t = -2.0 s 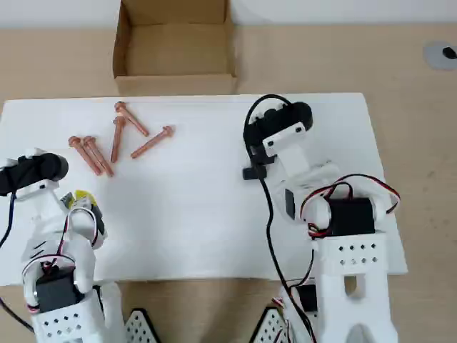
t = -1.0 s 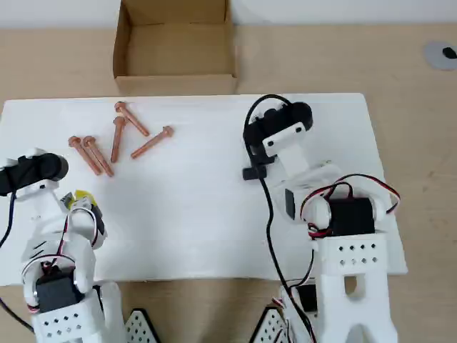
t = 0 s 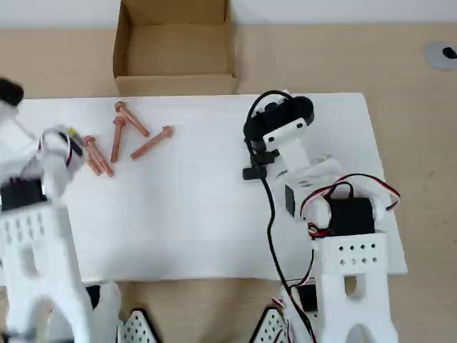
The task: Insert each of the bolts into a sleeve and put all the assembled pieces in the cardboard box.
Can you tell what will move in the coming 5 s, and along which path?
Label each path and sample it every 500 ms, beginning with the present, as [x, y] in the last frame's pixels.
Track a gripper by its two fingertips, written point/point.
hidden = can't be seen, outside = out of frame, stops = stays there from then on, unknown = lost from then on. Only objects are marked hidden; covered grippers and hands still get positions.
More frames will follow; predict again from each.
copper bolt: [85, 155] [85, 155] [85, 155] [86, 155] [92, 152] [91, 152] [91, 152] [90, 154] [91, 154] [74, 141] [71, 165]
left gripper: [49, 143]/[71, 129] [49, 144]/[71, 119] [60, 155]/[83, 136] [64, 159]/[84, 141] [67, 161]/[84, 144] [66, 147]/[82, 134] [76, 152]/[91, 138] [79, 156]/[94, 144] [82, 152]/[90, 145] [66, 136]/[73, 129] [63, 157]/[73, 152]
right gripper: [276, 174]/[289, 161] [277, 175]/[291, 163] [277, 177]/[291, 165] [277, 177]/[291, 165] [277, 177]/[291, 165] [277, 177]/[291, 165] [277, 177]/[291, 165] [277, 177]/[291, 165] [277, 177]/[291, 165] [272, 179]/[286, 166] [246, 176]/[265, 161]

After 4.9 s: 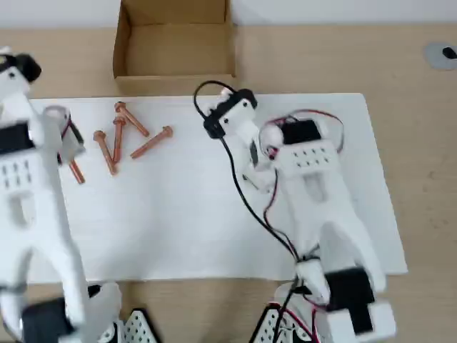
copper bolt: [71, 163] [70, 176] [70, 181] [76, 181] [79, 182] stops
left gripper: [63, 153]/[72, 148] [64, 174]/[75, 170] [66, 182]/[77, 177] [72, 182]/[83, 177] [76, 183]/[86, 178] stops
right gripper: [246, 178]/[264, 164] [248, 166]/[268, 151] [252, 153]/[272, 138] [258, 153]/[277, 138] [261, 153]/[280, 138] [259, 154]/[276, 138] [257, 159]/[272, 142] [257, 163]/[271, 146] [249, 164]/[262, 148] stops

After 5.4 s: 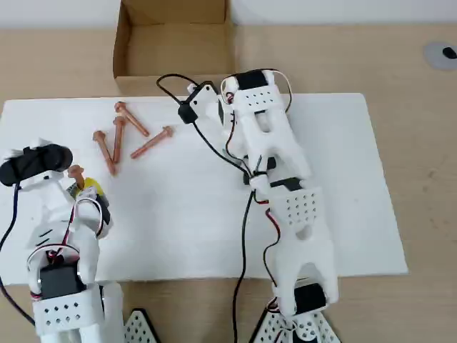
copper bolt: [80, 182] [80, 182] [80, 182] [75, 179] [74, 180] [68, 206] [67, 232] [97, 217] [128, 201] [135, 192] [137, 185]
black sleeve: hidden hidden hidden hidden hidden hidden [165, 178] [157, 184] [149, 190] stops
left gripper: [76, 183]/[87, 178] [76, 183]/[87, 178] [76, 183]/[87, 178] [71, 181]/[83, 176] [69, 181]/[83, 176] [55, 206]/[78, 198] [46, 231]/[75, 221] [78, 213]/[106, 206] [111, 195]/[136, 192] [119, 186]/[143, 182] [122, 178]/[145, 174]
right gripper: [251, 164]/[262, 150] [258, 162]/[268, 151] [259, 160]/[269, 150] [219, 140]/[230, 129] [190, 151]/[203, 139] [180, 186]/[193, 173] [159, 185]/[172, 170] [153, 191]/[165, 176] [147, 198]/[158, 182] stops

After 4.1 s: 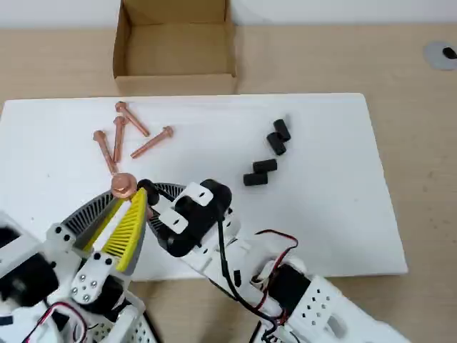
copper bolt: [134, 198] [136, 191] [137, 183] [133, 176] [120, 170] [129, 169] [135, 169] [126, 156] [129, 155] [139, 163] [146, 170]
black sleeve: [148, 191] [148, 191] [148, 191] [149, 188] [151, 179] stops
left gripper: [117, 191]/[142, 189] [120, 184]/[143, 180] [122, 177]/[145, 172] [119, 170]/[141, 165] [107, 166]/[129, 161] [113, 166]/[137, 160] [116, 166]/[142, 160] [112, 152]/[135, 145] [114, 151]/[136, 144] [125, 157]/[147, 152] [134, 163]/[156, 163]
right gripper: [146, 199]/[156, 184] [146, 199]/[157, 184] [146, 199]/[157, 184] [146, 196]/[157, 180] [144, 187]/[158, 171] stops

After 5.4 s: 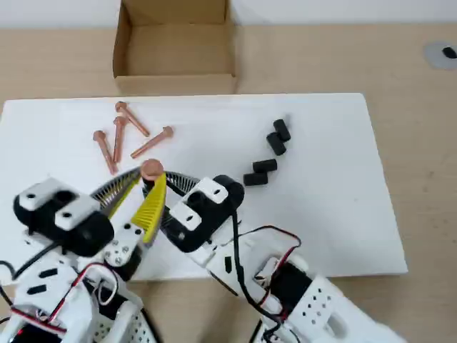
copper bolt: [152, 175] [176, 151] [198, 110] hidden hidden hidden hidden [216, 47] hidden hidden [221, 54]
black sleeve: [152, 182] [177, 158] [199, 117] hidden hidden hidden hidden hidden hidden hidden [219, 65]
left gripper: [141, 168]/[164, 173] [97, 158]/[125, 159] [51, 139]/[78, 132] [64, 141]/[76, 139] [77, 159]/[91, 158] [78, 163]/[92, 163] [78, 168]/[93, 167] [73, 168]/[89, 165] [65, 159]/[85, 152] [74, 152]/[94, 143] [86, 146]/[106, 135]
right gripper: [146, 189]/[159, 171] [169, 161]/[185, 148] [189, 118]/[206, 108] [186, 19]/[200, 13] [197, 27]/[211, 21] [200, 34]/[214, 28] [201, 40]/[218, 34] [196, 45]/[222, 37] [198, 50]/[223, 40] [221, 89]/[245, 79] [241, 128]/[265, 117]

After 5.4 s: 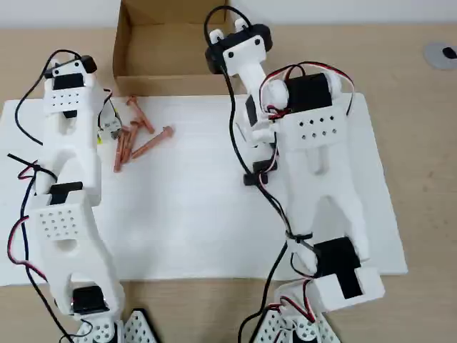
copper bolt: [120, 149] [121, 149] [121, 149] [120, 149] [119, 150] [111, 152] [104, 155] [88, 175] [60, 184] stops
copper bolt: [131, 141] [133, 140] [133, 140] [135, 141] [137, 141] stops
copper bolt: [152, 142] [152, 143] [152, 143] [153, 143] [154, 144] [159, 146] [163, 149] stops
left gripper: [99, 142]/[120, 131] [105, 139]/[126, 129] [110, 133]/[131, 125] [112, 138]/[128, 133] [113, 142]/[125, 140] [105, 143]/[117, 142] [97, 145]/[109, 144] [81, 163]/[93, 158] [54, 181]/[65, 174] stops
right gripper: [244, 139]/[267, 127] [244, 143]/[267, 131] [244, 146]/[267, 134] [244, 146]/[267, 134] [244, 149]/[267, 137] [245, 165]/[267, 150] [246, 181]/[266, 163] [253, 182]/[268, 161] [258, 174]/[267, 153] [261, 172]/[269, 155] [262, 171]/[268, 157]

